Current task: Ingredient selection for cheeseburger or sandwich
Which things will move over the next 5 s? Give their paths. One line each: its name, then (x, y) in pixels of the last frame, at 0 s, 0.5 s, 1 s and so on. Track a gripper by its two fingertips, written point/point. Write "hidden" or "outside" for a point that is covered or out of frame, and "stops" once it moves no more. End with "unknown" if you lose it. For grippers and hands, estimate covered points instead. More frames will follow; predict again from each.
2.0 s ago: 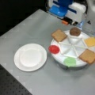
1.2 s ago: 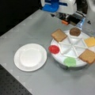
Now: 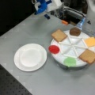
robot gripper: (49, 18)/(58, 16) (49, 22)/(57, 18) (49, 26)/(55, 21) (50, 29)/(54, 23) (52, 30)/(55, 23) (54, 32)/(57, 24) (55, 33)/(58, 26) (55, 33)/(58, 27) (55, 33)/(58, 27) (55, 33)/(58, 29) (56, 31)/(56, 30)

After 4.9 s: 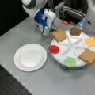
bread slice: (60, 35) (59, 35) (55, 32) (49, 32) (43, 33) (34, 41) (27, 48) (27, 51) (27, 52) (28, 54) (31, 57)
robot gripper: (56, 31)/(56, 30) (55, 31)/(56, 29) (52, 28)/(52, 27) (45, 28)/(46, 27) (39, 29)/(41, 27) (30, 37)/(31, 36) (24, 44)/(25, 43) (23, 47)/(24, 46) (23, 48)/(25, 47) (23, 49)/(25, 46) (23, 49)/(26, 45)

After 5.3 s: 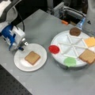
robot gripper: (23, 50)/(27, 44) (24, 46)/(28, 42) (24, 43)/(28, 39) (25, 40)/(29, 36) (34, 35)/(40, 33) (43, 29)/(51, 30) (52, 24)/(62, 27) (58, 28)/(68, 31) (65, 33)/(75, 36) (70, 36)/(80, 40) (70, 39)/(81, 43)

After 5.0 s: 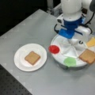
robot gripper: (70, 39)/(81, 43) (69, 40)/(80, 44) (68, 41)/(79, 45) (69, 41)/(79, 45) (69, 42)/(80, 46) (69, 43)/(79, 48) (69, 45)/(78, 50) (68, 44)/(77, 50) stops

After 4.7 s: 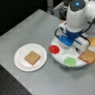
bread slice: (88, 56) (88, 56) (89, 55) (90, 54) (91, 51) (92, 49) (92, 48) (92, 48) (92, 48) (92, 46) (92, 45)
red tomato slice: (54, 49) (54, 49) (55, 51) (55, 52) (57, 54) (59, 56) (59, 57) (60, 57) (60, 57) (62, 58) (63, 59)
green lettuce leaf: (70, 62) (70, 62) (72, 62) (73, 62) (77, 61) (81, 61) (82, 61) (82, 61) (83, 60) (85, 60) (86, 59)
yellow cheese slice: (91, 42) (91, 42) (90, 41) (90, 39) hidden hidden hidden hidden hidden hidden hidden
robot gripper: (68, 45)/(77, 50) (68, 45)/(77, 50) (68, 45)/(77, 49) (67, 46)/(77, 48) (67, 46)/(78, 47) (67, 46)/(78, 46) (67, 46)/(78, 46) (68, 47)/(79, 46) (68, 48)/(79, 46) (69, 48)/(79, 45) (69, 48)/(79, 45)

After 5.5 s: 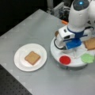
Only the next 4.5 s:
bread slice: (92, 44) (91, 43) (91, 41) (89, 38) (88, 38) (88, 38) (88, 38) stops
red tomato slice: (65, 60) (66, 60) (68, 61) (73, 62) (73, 62) (73, 62) (73, 62) stops
green lettuce leaf: (88, 58) (88, 58) (90, 56) (91, 54) (92, 53) (92, 53) (91, 54) stops
brown burger patty: (60, 34) (59, 35) (58, 36) (56, 38) stops
robot gripper: (69, 49)/(79, 44) (69, 49)/(79, 44) (70, 49)/(78, 43) (71, 50)/(78, 43) (72, 50)/(78, 42) (71, 50)/(78, 43) (70, 50)/(79, 43) (70, 49)/(79, 43) (71, 45)/(81, 40) (70, 38)/(81, 34)

